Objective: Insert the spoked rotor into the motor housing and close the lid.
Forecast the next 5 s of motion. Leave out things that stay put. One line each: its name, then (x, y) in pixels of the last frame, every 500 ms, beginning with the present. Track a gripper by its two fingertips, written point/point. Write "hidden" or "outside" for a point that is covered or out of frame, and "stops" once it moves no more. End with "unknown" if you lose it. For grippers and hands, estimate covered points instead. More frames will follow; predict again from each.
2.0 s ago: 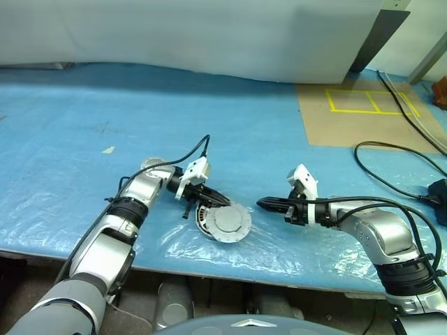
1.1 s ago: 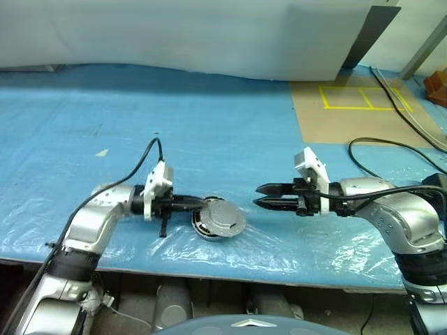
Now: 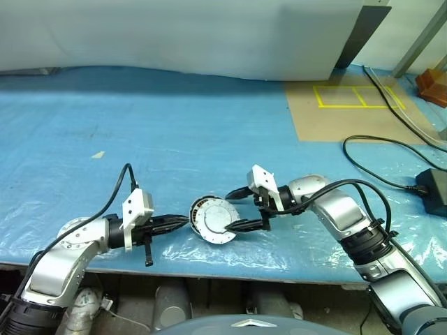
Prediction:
round silver lid: (217, 221) (219, 220) (218, 219) (219, 219) (212, 216) (211, 214) (213, 213) (214, 213) (213, 212) (212, 210) (209, 208)
right gripper: (225, 198)/(224, 228) (221, 193)/(221, 223) (225, 204)/(226, 227) (221, 199)/(223, 231) (223, 207)/(223, 219) (223, 205)/(223, 214) (221, 192)/(221, 211) (214, 194)/(217, 223) (212, 195)/(214, 225) (212, 194)/(212, 220) (208, 191)/(207, 217)

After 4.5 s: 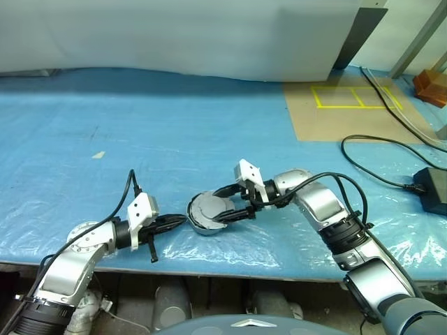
round silver lid: (212, 210) (209, 208) (205, 206) (204, 206) (200, 205) (206, 203) (202, 203) (201, 204) (200, 204) (200, 204) (207, 206)
round metal motor housing: (207, 214) (206, 212) (204, 210) (204, 210) (202, 209) (202, 208) (200, 210) (200, 208) (200, 208) (200, 209) (206, 209)
left gripper: (188, 217)/(186, 220) (188, 213)/(187, 216) (177, 211)/(176, 214) (166, 218)/(165, 220) (173, 217)/(172, 220) (176, 217)/(175, 220) (178, 217)/(177, 219) (179, 215)/(178, 217) (180, 213)/(179, 216) (181, 212)/(180, 215) (186, 181)/(185, 184)
right gripper: (212, 194)/(212, 220) (208, 191)/(207, 217) (204, 190)/(202, 214) (203, 190)/(201, 214) (199, 190)/(196, 213) (207, 188)/(204, 211) (203, 188)/(199, 209) (201, 188)/(198, 212) (200, 188)/(197, 212) (199, 188)/(196, 212) (205, 191)/(203, 216)

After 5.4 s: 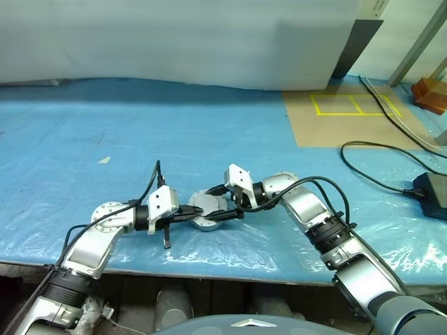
round silver lid: (208, 208) (207, 209) (206, 211) (205, 213) (207, 213) (204, 213) (200, 213) (195, 212) (191, 200) (188, 188) (192, 183)
round metal motor housing: (207, 211) (207, 213) (206, 215) (205, 216) (207, 216) (204, 216) (200, 216) (196, 214) (192, 203) (190, 191) (192, 186)
left gripper: (203, 209)/(202, 212) (200, 209)/(200, 211) (199, 206)/(199, 209) (198, 204)/(198, 207) (199, 204)/(198, 207) (200, 203)/(199, 206) (194, 186)/(193, 189) (187, 165)/(186, 168) (178, 166)/(175, 172) (179, 173)/(176, 180) (196, 173)/(191, 182)
right gripper: (205, 193)/(204, 218) (209, 189)/(205, 218) (224, 200)/(219, 218) (240, 210)/(233, 218) (223, 216)/(215, 220) (219, 213)/(212, 210) (216, 211)/(209, 205) (213, 209)/(206, 202) (210, 197)/(203, 190) (208, 185)/(201, 178) (211, 180)/(204, 173)

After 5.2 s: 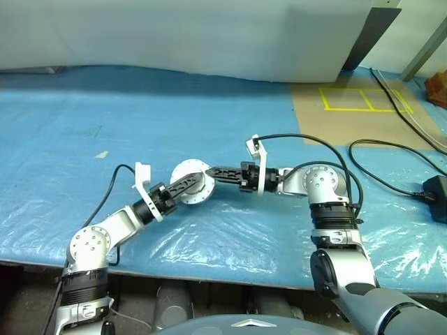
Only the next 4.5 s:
round silver lid: (193, 181) (193, 179) (189, 178) (193, 179) (161, 148) (124, 141) (92, 140) (61, 139) (53, 140) (45, 144)
round metal motor housing: (193, 184) (193, 182) (190, 181) (193, 181) (162, 150) (125, 143) (95, 143) (64, 144) (56, 144) (50, 149)
left gripper: (203, 173)/(196, 183) (207, 170)/(200, 179) (199, 167)/(194, 177) (200, 170)/(196, 177) (166, 135)/(164, 142) (114, 137)/(120, 144) (62, 155)/(80, 160) (11, 172)/(39, 176) (87, 164)/(116, 171) (202, 167)/(217, 187)
right gripper: (212, 178)/(205, 172) (212, 177)/(206, 170) (210, 174)/(203, 168) (209, 175)/(202, 169) (204, 169)/(198, 165) (201, 168)/(196, 164) (201, 167)/(195, 163) (200, 167)/(194, 163) (224, 159)/(215, 159) (261, 158)/(246, 164)

